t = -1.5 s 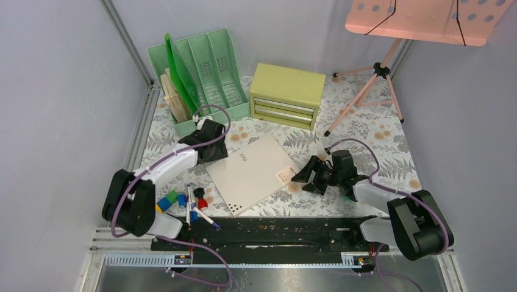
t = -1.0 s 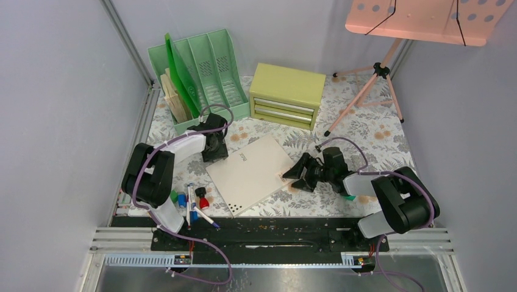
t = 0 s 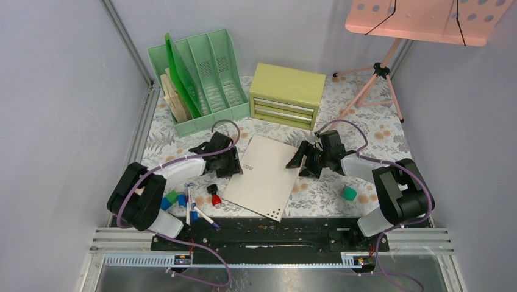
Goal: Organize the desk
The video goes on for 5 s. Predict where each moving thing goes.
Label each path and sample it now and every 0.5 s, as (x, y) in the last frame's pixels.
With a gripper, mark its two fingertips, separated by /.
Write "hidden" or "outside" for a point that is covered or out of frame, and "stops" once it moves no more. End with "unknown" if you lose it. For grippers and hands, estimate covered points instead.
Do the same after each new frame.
white file folder: (263, 176) (266, 178) (269, 180) (269, 179) (269, 181) (264, 175) (266, 172) (276, 170) (280, 168) (285, 163) (282, 170)
robot's left gripper: (233, 175)/(243, 173) (234, 185)/(246, 182) (235, 184)/(245, 182) (238, 184)/(243, 183) (238, 184)/(243, 184) (234, 184)/(238, 183) (238, 182)/(242, 182) (246, 182)/(250, 181) (236, 180)/(251, 177) (235, 167)/(252, 167) (243, 165)/(255, 164)
robot's right gripper: (286, 167)/(299, 174) (291, 172)/(306, 179) (291, 179)/(305, 188) (289, 174)/(300, 183) (291, 180)/(299, 190) (289, 166)/(294, 176) (282, 167)/(286, 175) (278, 178)/(281, 181) (286, 181)/(287, 181) (293, 178)/(294, 178) (294, 187)/(295, 186)

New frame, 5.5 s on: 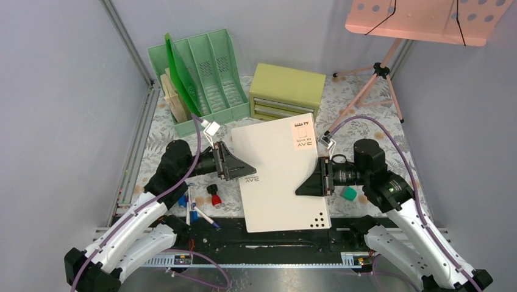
white file folder: (280, 174) (278, 176) (276, 176) (273, 176) (269, 175) (244, 163) (223, 140) (206, 106) (196, 87) (219, 100) (249, 144)
robot's left gripper: (252, 166)/(256, 169) (253, 171)/(254, 174) (246, 170)/(249, 175) (247, 171)/(248, 171) (244, 168)/(244, 168) (226, 160)/(227, 160) (203, 141)/(204, 142) (189, 110)/(190, 110) (184, 85)/(185, 85) (204, 97)/(205, 97) (227, 133)/(228, 133)
robot's right gripper: (295, 192)/(296, 191) (296, 193)/(296, 192) (296, 194)/(296, 193) (296, 194)/(296, 192) (294, 192)/(303, 186) (301, 190)/(317, 186) (302, 190)/(318, 186) (303, 193)/(319, 190) (304, 196)/(321, 192) (300, 188)/(316, 186) (296, 160)/(305, 161)

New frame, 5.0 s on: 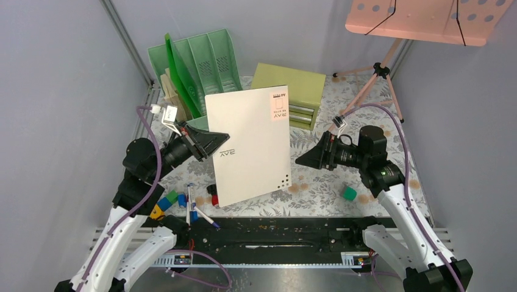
white file folder: (250, 145) (259, 152) (262, 159) (271, 177) (272, 183) (272, 186) (259, 172) (240, 146) (204, 109) (182, 85) (181, 84)
robot's left gripper: (228, 133)/(228, 133) (234, 138)/(235, 138) (230, 144)/(238, 147) (230, 155)/(243, 159) (235, 164)/(239, 168) (238, 167)/(238, 168) (232, 160)/(232, 160) (216, 143)/(216, 143) (184, 114)/(185, 114) (165, 89)/(166, 89) (168, 83)/(169, 83)
robot's right gripper: (296, 160)/(304, 161) (292, 152)/(293, 152) (293, 159)/(293, 158) (296, 176)/(297, 176) (299, 180)/(300, 179) (299, 180)/(301, 178) (302, 174)/(315, 169) (304, 177)/(318, 173) (305, 181)/(320, 178) (306, 185)/(322, 182) (306, 186)/(322, 183)

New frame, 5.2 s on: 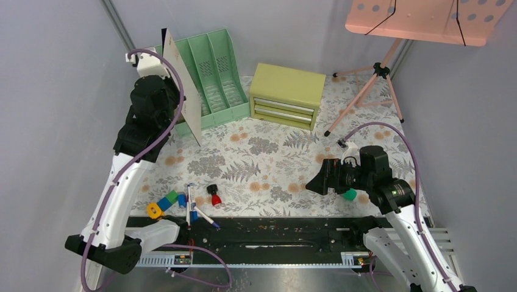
white file folder: (182, 85) (183, 80) (183, 75) (184, 72) (185, 71) (186, 70) (186, 69) (184, 69) (185, 66) (186, 63) (187, 68)
robot's left gripper: (170, 81)/(171, 80) (173, 72)/(174, 71) (172, 64)/(173, 63) (178, 61)/(179, 60) (177, 57)/(178, 57) (177, 53)/(178, 53) (177, 56)/(177, 56) (175, 56)/(176, 56) (174, 52)/(175, 52) (177, 49)/(178, 49) (179, 55)/(179, 54)

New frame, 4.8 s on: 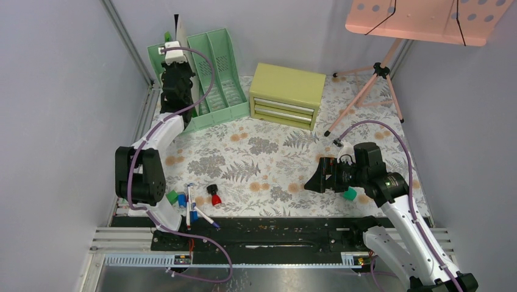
robot's left gripper: (179, 55)/(180, 54) (180, 54)/(180, 54) (179, 49)/(180, 49) (177, 51)/(178, 51) (164, 61)/(183, 55) (157, 58)/(184, 52) (158, 48)/(187, 45) (157, 50)/(181, 40) (158, 56)/(179, 48) (166, 52)/(175, 49) (172, 54)/(173, 54)

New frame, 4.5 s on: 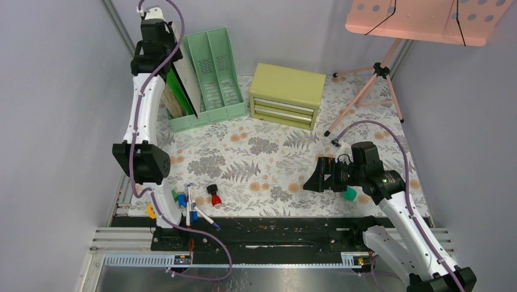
white file folder: (183, 71) (180, 66) stops

